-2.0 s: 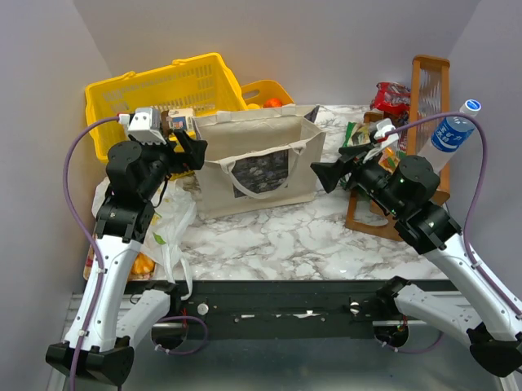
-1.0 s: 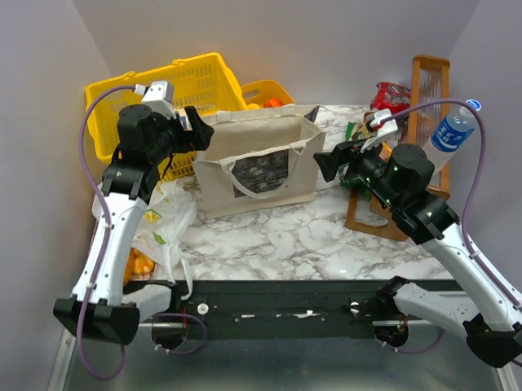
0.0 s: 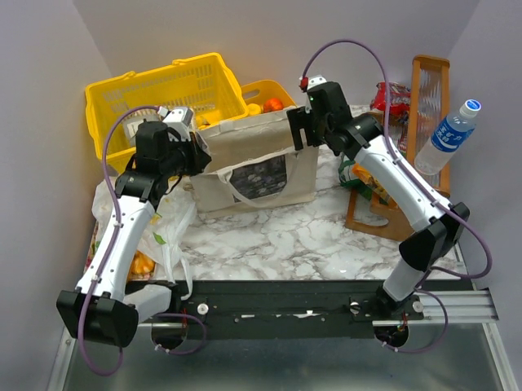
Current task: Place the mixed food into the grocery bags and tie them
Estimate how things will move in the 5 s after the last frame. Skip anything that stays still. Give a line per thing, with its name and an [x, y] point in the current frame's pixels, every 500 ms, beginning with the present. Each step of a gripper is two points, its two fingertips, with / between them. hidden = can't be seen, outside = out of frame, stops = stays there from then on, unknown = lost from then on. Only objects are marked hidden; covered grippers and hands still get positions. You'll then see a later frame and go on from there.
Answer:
canvas tote bag: [256, 162] [257, 168] [244, 179] [238, 185] [243, 182] [247, 182] [248, 184] [252, 190] [243, 195] stops
white lemon-print plastic bag: [147, 228] [147, 228] [146, 235] [147, 240] [152, 242] [157, 243] [159, 243] [160, 243] [155, 243] stops
robot's left gripper: [211, 157]/[211, 157] [203, 175]/[221, 179] [182, 127]/[212, 137] [214, 139]/[236, 149] [235, 160]/[235, 160] [238, 160]/[238, 160] [234, 159]/[234, 159] [189, 149]/[189, 149] [197, 153]/[197, 153] [204, 155]/[204, 155] [206, 155]/[206, 155]
robot's right gripper: [296, 139]/[322, 131] [314, 130]/[314, 130] [291, 134]/[291, 134] [288, 135]/[288, 135] [282, 112]/[300, 95] [276, 145]/[296, 140] [268, 179]/[271, 179] [309, 168]/[309, 168] [314, 150]/[339, 139] [444, 78]/[495, 83] [446, 112]/[491, 118]

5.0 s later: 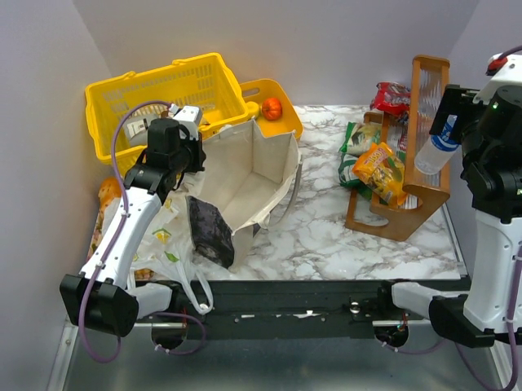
blue-label drink bottle: [447, 138] [447, 138] [442, 124] [362, 127] [269, 150] hidden [259, 177] stops
robot's left gripper: [206, 155]/[206, 155] [207, 156]/[207, 156] [211, 156]/[211, 156] [214, 157]/[214, 157] [214, 157]/[214, 157] [216, 158]/[216, 158] stops
robot's right gripper: [445, 111]/[491, 117] [429, 134]/[469, 140] [437, 124]/[459, 125] [371, 88]/[394, 79] [257, 178]/[270, 165] [254, 184]/[267, 174] [247, 182]/[268, 166] [289, 153]/[312, 133] [340, 175]/[370, 164] [360, 183]/[388, 171] [381, 172]/[384, 171]

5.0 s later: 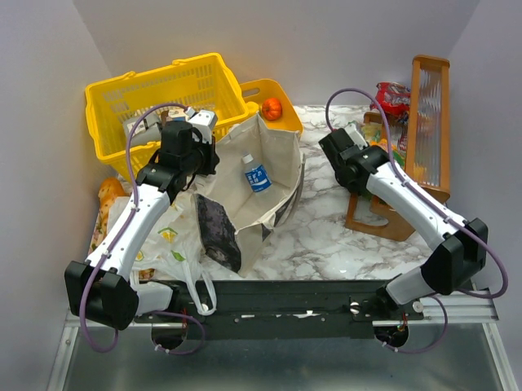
orange snack bag: [382, 169] [375, 160] [345, 129] [258, 149] [258, 186] [243, 220] stops
red snack bag: [393, 101] [393, 101] [393, 101] [393, 101] [393, 101] [393, 101] hidden [393, 101] [391, 100] [377, 95] [341, 82]
robot's left gripper: [219, 159]/[219, 159] [221, 159]/[221, 159] [223, 160]/[223, 160] [224, 160]/[224, 160] [223, 160]/[223, 160] [222, 161]/[222, 161] [223, 161]/[223, 161] [223, 161]/[223, 161] [223, 161]/[223, 161] [226, 161]/[226, 161] [230, 163]/[230, 163]
robot's right gripper: [381, 172]/[384, 171] [368, 154]/[371, 153] [355, 130]/[357, 129] [273, 143]/[274, 142] [264, 184]/[265, 183] [259, 184]/[276, 166] [328, 87]/[360, 80] [359, 107]/[386, 92] [374, 114]/[395, 100] [388, 96]/[388, 96] [361, 54]/[361, 54]

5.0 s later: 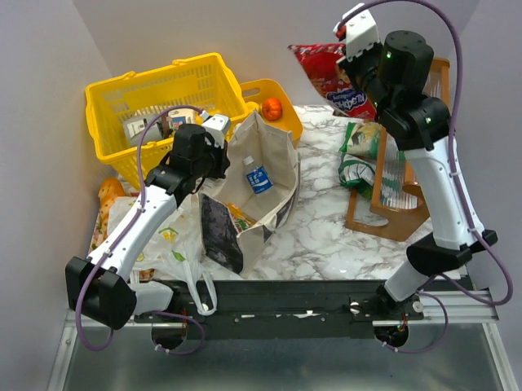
canvas tote bag: [250, 193] [249, 193] [249, 193] [249, 193] [248, 193] [247, 194] [248, 194] [248, 195] [248, 194] [258, 192] [288, 167]
blue-label drink bottle: [259, 180] [259, 180] [259, 180] [259, 180] [259, 180] hidden hidden [262, 178] [262, 178] [269, 178] [299, 154]
orange snack bag: [243, 220] [241, 220] [240, 220] [241, 220] [241, 220] [241, 220] hidden hidden hidden [259, 226] hidden
red snack bag: [338, 81] [288, 108] [257, 119] [239, 129] [245, 153] [246, 172] [246, 192] [248, 202] [250, 201] [259, 204] [286, 184]
robot's left gripper: [230, 163]/[230, 163] [231, 163]/[231, 163] [231, 163]/[231, 163] [233, 164]/[233, 164] [231, 164]/[231, 164] [229, 164]/[229, 164] [229, 164]/[229, 164] [230, 164]/[230, 164] [231, 165]/[231, 165] [242, 168]/[242, 168] [293, 145]/[293, 145]
robot's right gripper: [357, 54]/[357, 54] [288, 91]/[288, 91] [260, 93]/[260, 93] [244, 97]/[244, 97] [260, 134]/[260, 134] [233, 147]/[233, 147] [243, 187]/[243, 187] [221, 179]/[245, 162] [295, 188]/[322, 183] [300, 188]/[300, 188] [333, 144]/[333, 144]

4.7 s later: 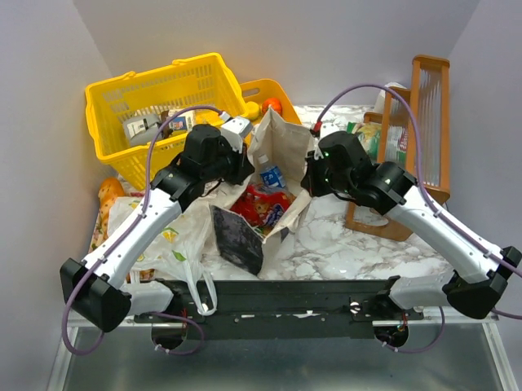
canvas tote bag: [263, 191] [300, 155] [321, 130] [324, 128] [333, 130] [334, 128] [332, 123] stops
blue-label drink bottle: [273, 178] [311, 142] [329, 119] [322, 119] [326, 120] [328, 118] [322, 112] stops
red snack bag: [263, 206] [298, 173] [319, 149] [322, 143] [328, 140] [333, 135] [333, 129] stops
robot's left gripper: [255, 168]/[255, 168] [309, 128]/[309, 128] [313, 115]/[313, 115] [312, 110]/[312, 110] [322, 116]/[322, 116] [323, 107]/[323, 107] [312, 79]/[333, 92] [229, 90]/[259, 100] [123, 170]/[154, 159] [128, 185]/[157, 175] [134, 181]/[164, 172]
robot's right gripper: [304, 181]/[304, 181] [351, 130]/[351, 130] [343, 108]/[343, 108] [347, 95]/[347, 95] [362, 102]/[362, 102] [366, 97]/[366, 97] [360, 70]/[383, 74] [343, 63]/[372, 57] [229, 209]/[244, 197] [203, 233]/[218, 228] [193, 240]/[206, 239]

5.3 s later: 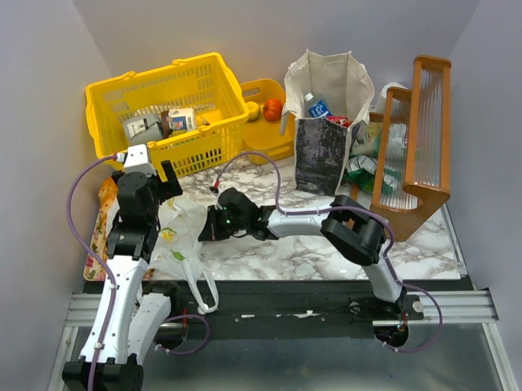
white lemon-print plastic bag: [159, 243] [213, 213] [256, 193] [253, 185] [248, 186] [258, 184] [256, 181] [260, 183] [262, 184] [255, 188] [268, 188]
robot's left gripper: [143, 179]/[173, 173] [174, 175]/[203, 178] [227, 189]/[248, 206] [243, 204]/[261, 224] [237, 197]/[250, 208] [251, 188]/[251, 188] [250, 184]/[250, 184] [255, 186]/[255, 186] [256, 190]/[256, 190] [226, 184]/[226, 184] [206, 192]/[224, 192]
robot's right gripper: [199, 240]/[199, 240] [246, 207]/[246, 207] [279, 174]/[279, 174] [274, 167]/[274, 167] [272, 170]/[272, 170] [265, 157]/[278, 150] [303, 150]/[318, 140] [277, 191]/[287, 183] [262, 196]/[272, 188] [277, 193]/[277, 193] [291, 195]/[291, 195]

